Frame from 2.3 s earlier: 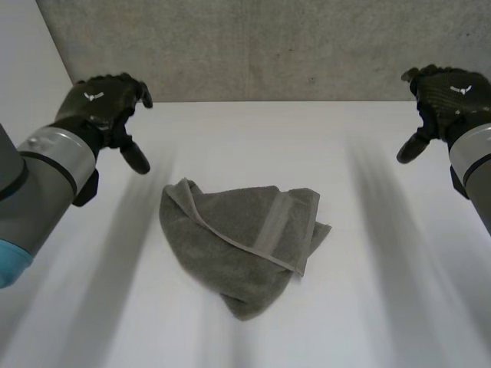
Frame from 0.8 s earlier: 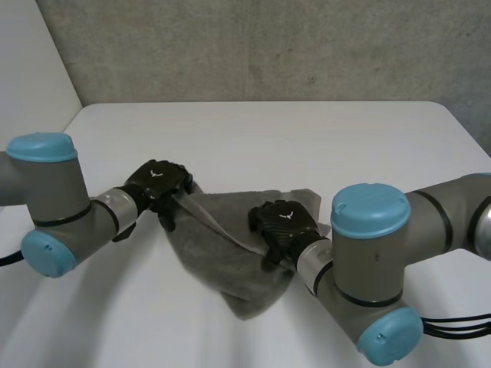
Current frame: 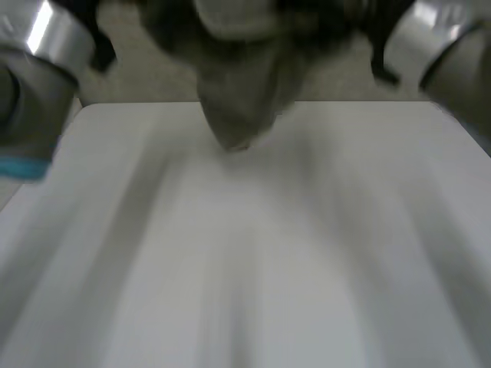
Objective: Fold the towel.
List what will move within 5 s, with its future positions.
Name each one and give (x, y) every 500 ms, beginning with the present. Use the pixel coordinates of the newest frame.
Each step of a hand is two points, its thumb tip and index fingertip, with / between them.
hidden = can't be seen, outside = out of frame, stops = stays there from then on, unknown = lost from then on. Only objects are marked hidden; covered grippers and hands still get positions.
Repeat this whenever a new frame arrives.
gray towel: (242, 50) (259, 130) (273, 195) (274, 197) (274, 197) (274, 197) (273, 197) (267, 193) (255, 189) (248, 178) (252, 150)
left robot hand: outside outside (202, 193)/(224, 136) (203, 214)/(231, 173) (212, 209)/(233, 180) (220, 205)/(235, 186) (224, 194)/(234, 184) (192, 178)/(201, 168) (142, 182)/(149, 172) (131, 163)/(137, 154) (140, 132)/(147, 123)
right robot hand: (326, 27)/(315, 9) (307, 155)/(289, 110) (288, 258)/(267, 197) (274, 258)/(263, 219) (287, 260)/(276, 217) (299, 262)/(290, 216) (303, 265)/(294, 216) (272, 267)/(261, 218) (251, 253)/(242, 216) (264, 216)/(255, 195) (291, 165)/(281, 146)

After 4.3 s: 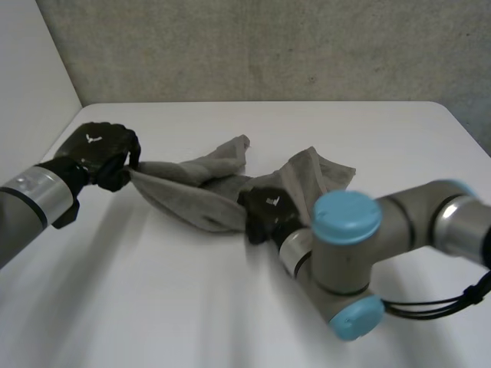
gray towel: (247, 189) (250, 161) (254, 133) (257, 106) (262, 132) (267, 159) (272, 186) (282, 174) (276, 165) (259, 136) (257, 113)
left robot hand: (127, 175)/(134, 166) (136, 144)/(143, 135) (145, 113)/(153, 104) (153, 83)/(163, 73) (155, 129)/(165, 116) (156, 174)/(168, 159) (157, 220)/(170, 202) (145, 193)/(151, 177) (116, 132)/(119, 116) (91, 41)/(98, 27) (111, 49)/(117, 42)
right robot hand: (252, 236)/(245, 215) (280, 185)/(270, 166) (308, 134)/(296, 117) (336, 83)/(321, 67) (359, 127)/(348, 113) (382, 172)/(374, 159) (405, 216)/(400, 205) (439, 186)/(432, 173) (460, 137)/(451, 119) (449, 57)/(439, 40) (415, 49)/(407, 42)

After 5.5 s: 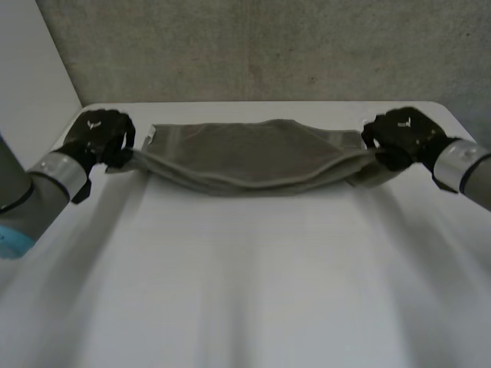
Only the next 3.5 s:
gray towel: (255, 157) (262, 171) (266, 192) (262, 204) (273, 206) (303, 210) (305, 206) (262, 215)
left robot hand: (129, 157)/(130, 146) (77, 130)/(81, 117) (115, 157)/(119, 133) (127, 177)/(129, 133) (128, 193)/(132, 148) (131, 216)/(141, 169) (127, 216)/(140, 167) (173, 212)/(186, 159)
right robot hand: (378, 157)/(369, 146) (433, 115)/(421, 101) (403, 158)/(384, 129) (394, 193)/(368, 140) (416, 211)/(394, 164) (465, 213)/(453, 198) (336, 123)/(324, 103) (330, 250)/(296, 192)

